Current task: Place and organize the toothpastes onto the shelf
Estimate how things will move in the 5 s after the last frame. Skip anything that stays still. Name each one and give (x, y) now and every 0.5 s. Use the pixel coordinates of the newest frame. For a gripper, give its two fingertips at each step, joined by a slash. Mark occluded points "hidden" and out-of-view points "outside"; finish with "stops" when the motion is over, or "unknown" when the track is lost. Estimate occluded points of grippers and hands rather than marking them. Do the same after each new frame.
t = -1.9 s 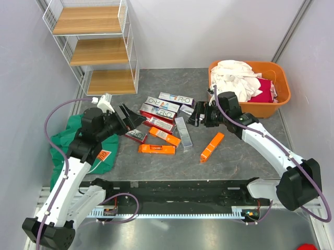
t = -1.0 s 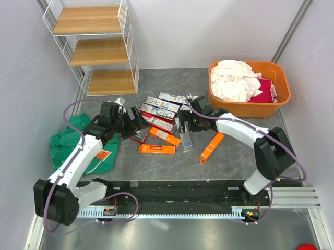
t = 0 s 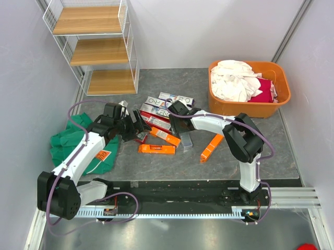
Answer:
silver toothpaste box: (184, 133) (183, 125) (186, 115) (196, 107) (205, 107) (208, 108) (208, 107) (207, 106) (206, 107) (192, 104) (158, 89)
robot's left gripper: (138, 137)/(150, 129) (137, 137)/(150, 130) (140, 126)/(152, 121) (157, 114)/(169, 112) (178, 116)/(192, 119) (193, 116)/(206, 123) (194, 115)/(205, 120) (193, 113)/(203, 118) (195, 114)/(201, 118) (184, 111)/(190, 113) (145, 99)/(150, 97)
robot's right gripper: (177, 131)/(188, 129) (178, 131)/(183, 130) (186, 106)/(192, 107) (196, 99)/(200, 102) (210, 100)/(210, 105) (208, 101)/(208, 107) (207, 101)/(207, 106) (206, 101)/(206, 106) (206, 101)/(205, 108) (210, 95)/(208, 110) (210, 96)/(209, 110)

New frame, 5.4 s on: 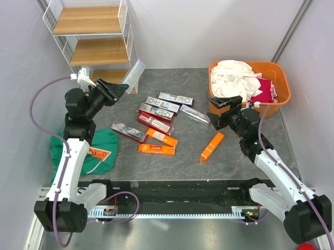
silver toothpaste box: (133, 77) (118, 47) (104, 15) (83, 8) (82, 11) (81, 14) (79, 16) (77, 18) stops
robot's left gripper: (124, 87)/(128, 85) (111, 61)/(114, 59) (95, 29)/(96, 25) (78, 19)/(78, 13) (76, 20)/(75, 13) (78, 24)/(77, 17) (73, 27)/(75, 12) (68, 32)/(73, 17) (74, 40)/(77, 30) (73, 38)/(76, 29) (78, 49)/(83, 36)
robot's right gripper: (209, 98)/(208, 113) (206, 101)/(207, 115) (202, 105)/(207, 117) (203, 116)/(212, 125) (203, 124)/(213, 132) (202, 125)/(212, 133) (201, 126)/(212, 135) (201, 128)/(211, 136) (201, 129)/(211, 138) stops

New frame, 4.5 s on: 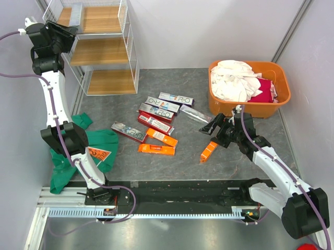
silver toothpaste box: (195, 115) (195, 115) (195, 115) (195, 115) (195, 115) (195, 115) (194, 115) (192, 119) (186, 113) (187, 104) (203, 90)
robot's left gripper: (73, 38)/(76, 29) (77, 47)/(82, 34) (105, 74)/(112, 64) (142, 113)/(153, 107) (145, 126)/(156, 120) (144, 129)/(155, 124) (143, 132)/(155, 127) (143, 133)/(155, 128) (142, 131)/(154, 126) (141, 125)/(153, 120) (156, 109)/(163, 106)
robot's right gripper: (201, 130)/(211, 139) (201, 131)/(211, 139) (201, 132)/(213, 140) (200, 127)/(214, 132) (188, 119)/(204, 119) (189, 111)/(204, 109) (186, 113)/(201, 110) (188, 121)/(194, 119) (182, 124)/(187, 123) (181, 103)/(186, 103) (200, 86)/(204, 88)

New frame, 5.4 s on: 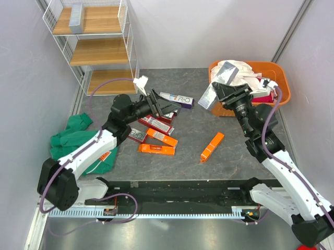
silver toothpaste box: (218, 86) (228, 86) (235, 86) (238, 88) (232, 90) (214, 88) (182, 76) (152, 55) (118, 24) (95, 20) (93, 24)
robot's left gripper: (176, 107)/(181, 105) (206, 104)/(206, 106) (218, 104)/(217, 104) (221, 103)/(220, 103) (220, 104)/(219, 104) (200, 100)/(200, 98) (171, 89)/(172, 87) (143, 70)/(144, 67) (113, 41)/(113, 38) (93, 34)/(93, 29) (93, 38)/(93, 32)
robot's right gripper: (215, 82)/(218, 85) (227, 82)/(228, 84) (232, 82)/(233, 84) (234, 81)/(234, 84) (237, 79)/(238, 89) (237, 82)/(239, 92) (238, 82)/(241, 93) (234, 86)/(238, 96) (230, 87)/(235, 98) (226, 90)/(233, 101) (223, 94)/(230, 105)

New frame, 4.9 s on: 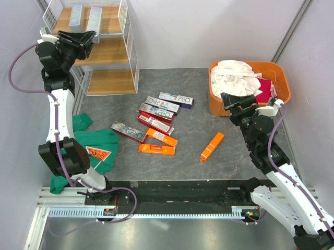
silver toothpaste box: (93, 24) (89, 22) (86, 18) (84, 17) stops
robot's left gripper: (94, 38)/(93, 32) (89, 34)/(89, 28) (87, 29)/(86, 22) (86, 27)/(85, 20) (84, 31)/(84, 17) (85, 40)/(87, 22) (87, 41)/(88, 28) (84, 35)/(84, 26) (83, 48)/(84, 32) (85, 62)/(89, 49) (108, 100)/(116, 89)
robot's right gripper: (223, 93)/(230, 104) (222, 96)/(229, 106) (221, 97)/(229, 108) (220, 98)/(228, 108) (219, 99)/(228, 110) (219, 100)/(227, 111) (218, 102)/(227, 113) (218, 103)/(227, 114) (218, 104)/(227, 115) (216, 107)/(225, 117) (210, 113)/(221, 123)

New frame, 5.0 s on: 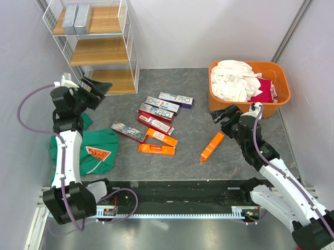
orange toothpaste box: (212, 147) (212, 147) (212, 147) (212, 147) (212, 144) (215, 137) (223, 124) (237, 114) (238, 114) (244, 113) (243, 113)
robot's left gripper: (104, 95)/(111, 84) (135, 125)/(146, 118) (141, 132)/(154, 126) (142, 134)/(155, 127) (142, 134)/(155, 128) (144, 133)/(156, 127) (164, 128)/(173, 123) (190, 126)/(195, 119) (216, 124)/(217, 117) (224, 123)/(225, 117) (231, 129)/(232, 123)
robot's right gripper: (211, 112)/(222, 122) (209, 122)/(221, 132) (208, 134)/(220, 145) (207, 142)/(218, 149) (213, 146)/(214, 147) (216, 135)/(218, 137) (223, 121)/(225, 123) (238, 111)/(239, 112) (240, 110)/(240, 112) (244, 109)/(244, 111) (243, 109)/(244, 111)

